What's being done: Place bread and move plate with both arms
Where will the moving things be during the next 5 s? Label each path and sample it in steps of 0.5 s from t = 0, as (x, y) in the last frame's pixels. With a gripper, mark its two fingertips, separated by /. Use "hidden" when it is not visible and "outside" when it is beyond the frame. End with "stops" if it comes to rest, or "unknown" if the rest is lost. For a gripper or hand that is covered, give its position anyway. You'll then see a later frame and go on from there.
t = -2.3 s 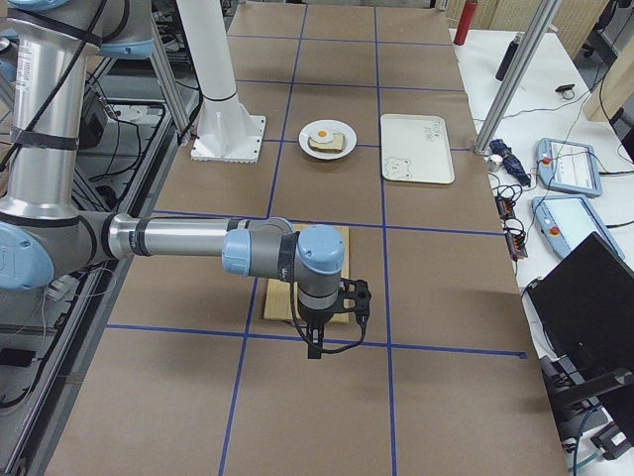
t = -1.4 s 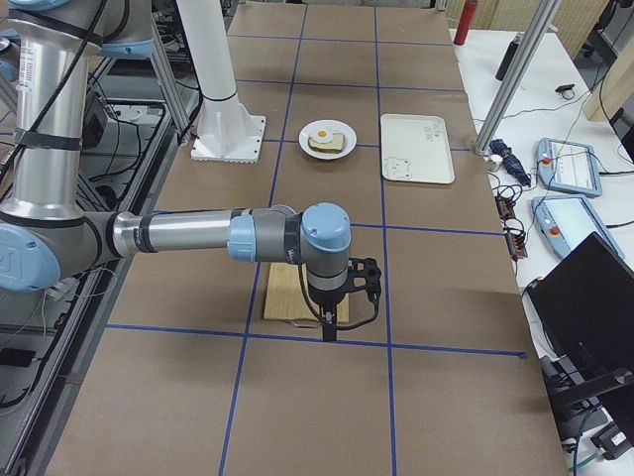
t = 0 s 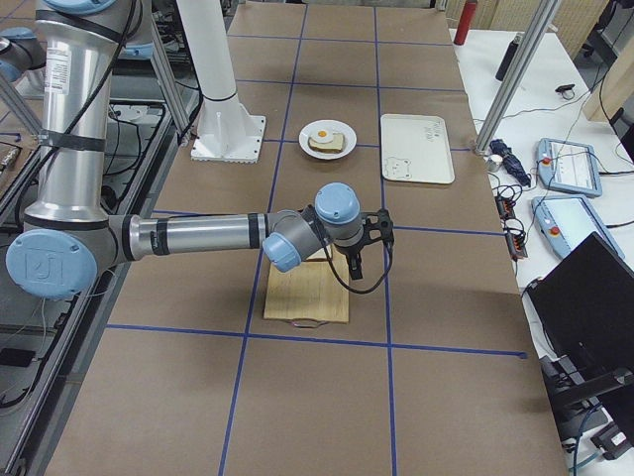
robot's right gripper: (353, 243)/(358, 273) (333, 235)/(335, 263) (320, 243)/(321, 265) (318, 248)/(319, 264) (319, 248)/(320, 262) (319, 253)/(319, 258) (319, 256)/(319, 257) (321, 255)/(321, 255) (325, 251)/(325, 251) (333, 236)/(334, 252) (330, 240)/(331, 261)

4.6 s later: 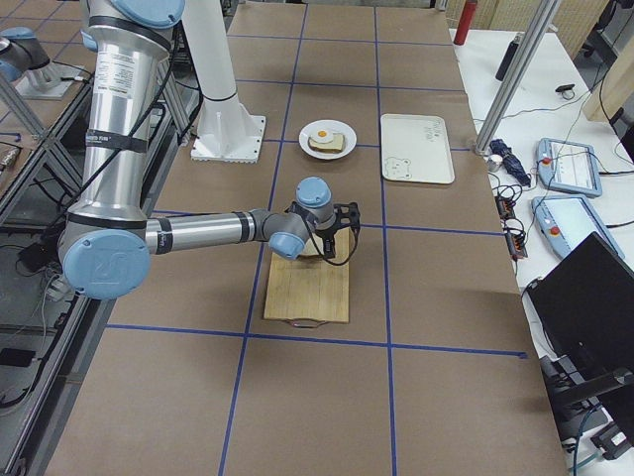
plain bread slice: (313, 248) (313, 248) (313, 248) (313, 248) (313, 248) (313, 246) (313, 244) hidden hidden hidden (330, 140)
robot's right gripper: (332, 234)/(333, 255) (329, 242)/(331, 261) (327, 245)/(329, 260) (326, 247)/(327, 261) (325, 252)/(325, 254) (322, 252)/(322, 253) (323, 244)/(323, 245) (333, 220)/(334, 221) (354, 175)/(354, 176) (345, 144)/(345, 144) (326, 135)/(326, 136)

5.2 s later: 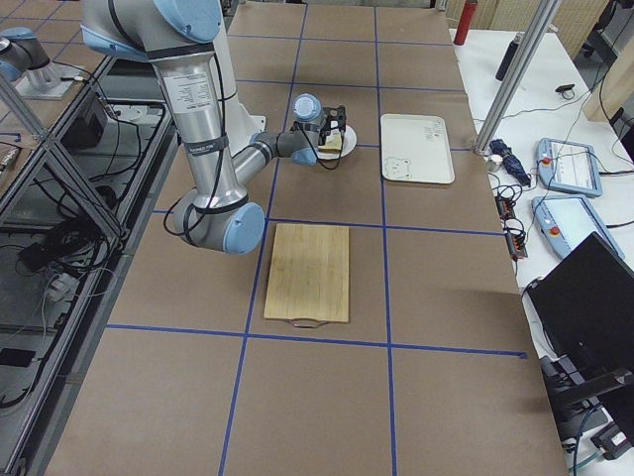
robot's left gripper: outside outside outside outside outside outside (371, 7)/(366, 9) (358, 30)/(356, 28) (347, 73)/(346, 69) (329, 106)/(329, 103) (329, 118)/(329, 115)
robot's right gripper: (326, 135)/(326, 136) (335, 138)/(335, 138) (339, 143)/(339, 143) (340, 139)/(340, 150) (360, 134)/(359, 156) (384, 171)/(388, 192) (371, 239)/(380, 265) (337, 297)/(346, 329) (329, 308)/(337, 341) stops

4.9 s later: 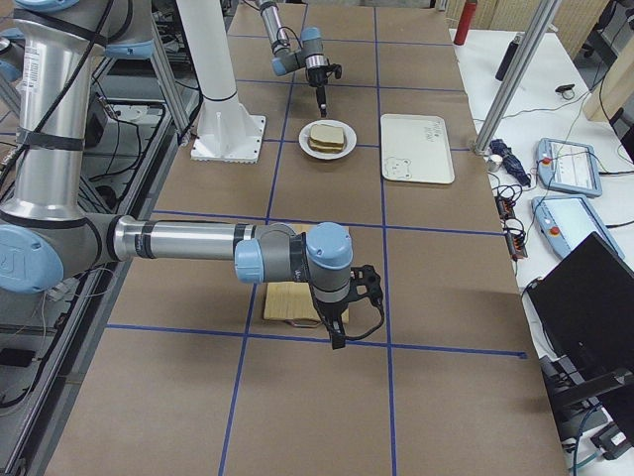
plain bread slice: (327, 135) (327, 135) (327, 135) (327, 135) (326, 136) (325, 137) (336, 134) (348, 130) (365, 129) (391, 130) (416, 132)
round white plate: (328, 140) (328, 140) (328, 140) (328, 140) (327, 140) (326, 141) (337, 138) (349, 134) (366, 132) (391, 134) (416, 135)
bread slice with fried egg: (326, 141) (326, 141) (326, 141) (326, 141) (325, 142) (325, 143) (336, 140) (348, 136) (365, 134) (390, 136) (415, 137)
robot's left gripper: (329, 117)/(329, 115) (329, 119)/(330, 117) (330, 123)/(330, 122) (329, 125)/(329, 123) (328, 126)/(328, 125) (327, 125)/(327, 125) (327, 123)/(327, 122) (336, 119)/(337, 119) (357, 117)/(357, 116) (393, 114)/(394, 114) (409, 122)/(409, 121)

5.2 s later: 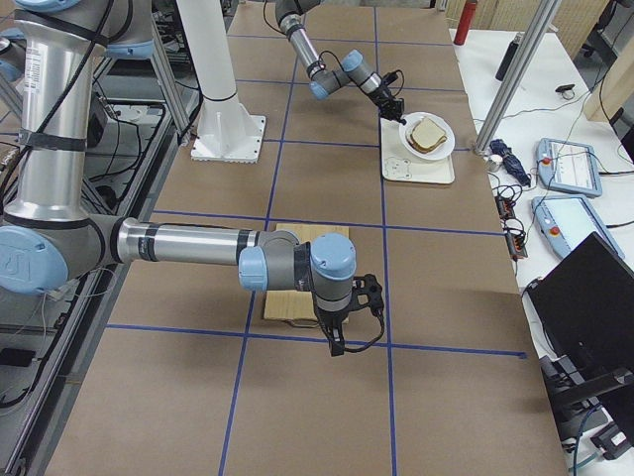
robot's left gripper: (409, 126)/(410, 126) (404, 132)/(406, 131) (393, 128)/(403, 123) (377, 118)/(386, 120) (373, 80)/(371, 93) (387, 33)/(378, 46) outside/(375, 9) outside outside outside outside
robot's right gripper: (328, 316)/(335, 350) (328, 317)/(335, 351) (327, 317)/(334, 352) (326, 318)/(332, 353) (323, 320)/(330, 354) (321, 321)/(327, 356) (320, 324)/(326, 358) (317, 326)/(323, 361) (319, 325)/(324, 360) (317, 327)/(322, 362) (313, 335)/(316, 371)

